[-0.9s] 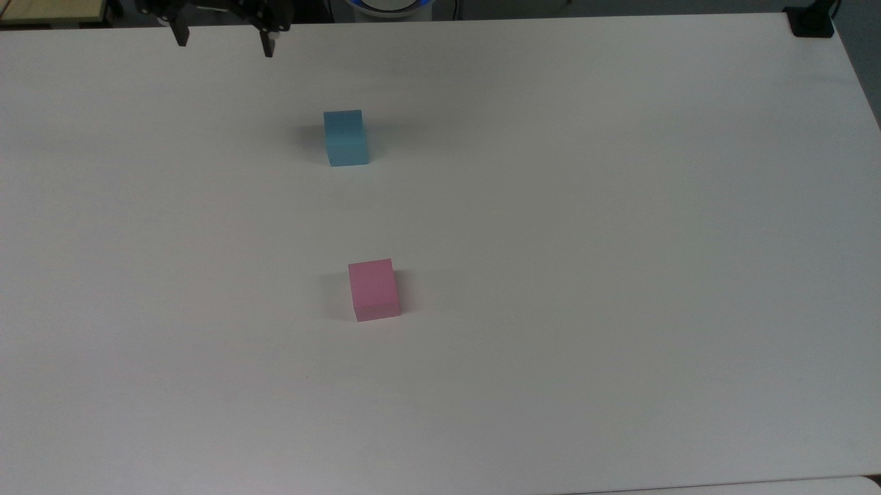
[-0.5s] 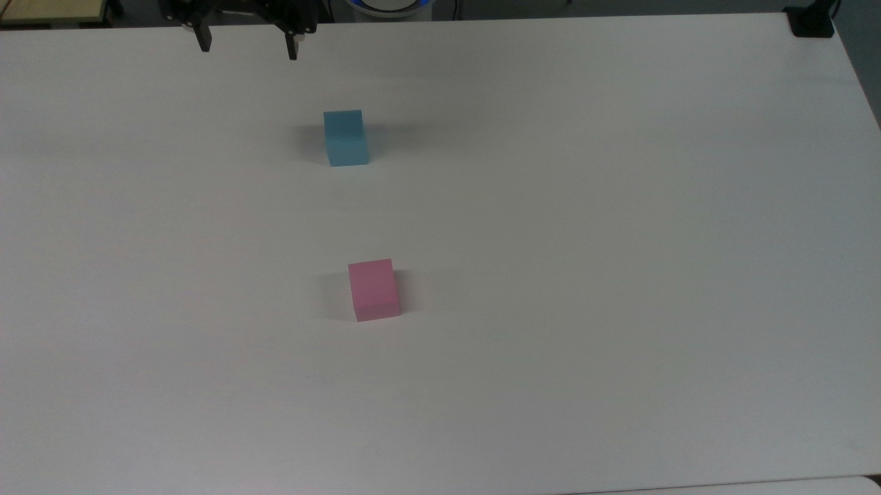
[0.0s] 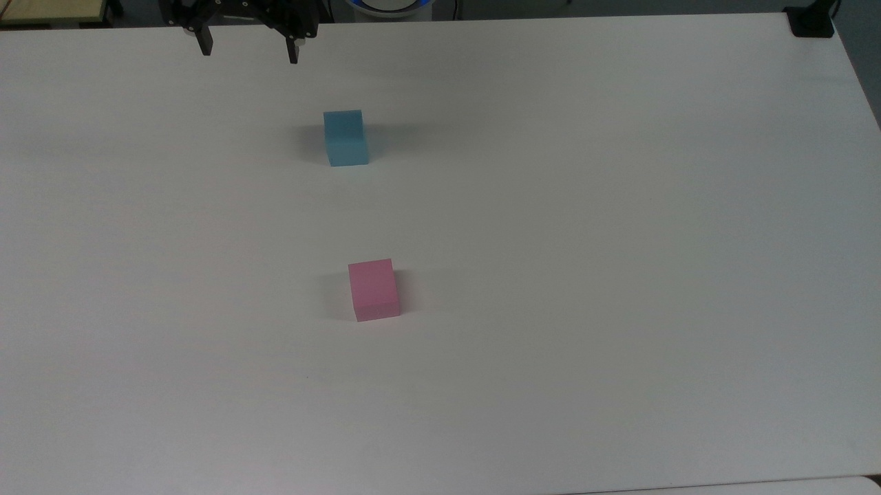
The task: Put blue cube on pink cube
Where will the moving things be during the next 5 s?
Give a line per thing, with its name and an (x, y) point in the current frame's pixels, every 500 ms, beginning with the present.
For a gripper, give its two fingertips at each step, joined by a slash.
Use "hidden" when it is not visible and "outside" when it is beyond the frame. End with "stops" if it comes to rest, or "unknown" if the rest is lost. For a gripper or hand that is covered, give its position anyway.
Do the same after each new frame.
blue cube: (346, 138) (346, 138) (346, 138) (346, 138) (346, 138) (346, 138) (346, 138) (346, 138) (346, 138) (346, 141) (331, 148)
gripper: (214, 55)/(292, 62) (214, 56)/(292, 62) (215, 57)/(292, 63) (214, 57)/(292, 63) (214, 57)/(292, 64) (228, 68)/(304, 73) (279, 97)/(347, 96) (315, 112)/(375, 108) (321, 123)/(378, 118) (328, 145)/(375, 140) (318, 152)/(354, 147)

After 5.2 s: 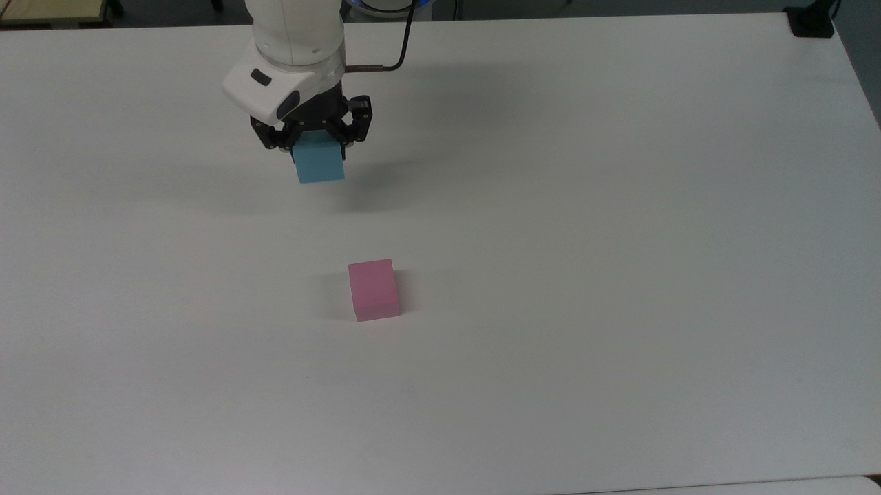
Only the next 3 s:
blue cube: (317, 151) (327, 212) (349, 246) (370, 262) (374, 269) stops
gripper: (301, 161)/(342, 157) (311, 225)/(351, 223) (334, 253)/(375, 254) (359, 270)/(399, 271) (349, 270)/(409, 272) (343, 251)/(409, 255) (325, 136)/(398, 143)

